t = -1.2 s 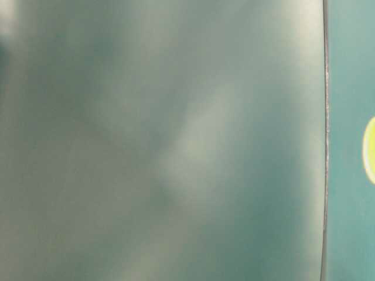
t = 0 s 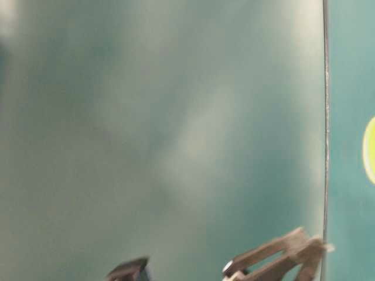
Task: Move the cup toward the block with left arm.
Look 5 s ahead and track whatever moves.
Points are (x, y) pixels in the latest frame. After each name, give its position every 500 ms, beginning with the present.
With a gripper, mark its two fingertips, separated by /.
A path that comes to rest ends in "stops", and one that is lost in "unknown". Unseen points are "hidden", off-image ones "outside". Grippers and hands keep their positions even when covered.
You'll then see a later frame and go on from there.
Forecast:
orange-yellow plastic cup: (371, 150) (371, 150) (371, 149) (371, 144) (365, 127) (343, 90) (320, 43) (324, 30) (334, 24) (338, 21) (338, 20)
black robot gripper: (302, 229)/(322, 241) (353, 208)/(362, 217) (374, 183)/(374, 190) (374, 156)/(374, 159) (372, 130)/(374, 128) (357, 86)/(369, 76) (329, 33)/(340, 20) (332, 18)/(346, 7) (342, 11)/(358, 3) (347, 7)/(364, 0) (346, 6)/(364, 0)

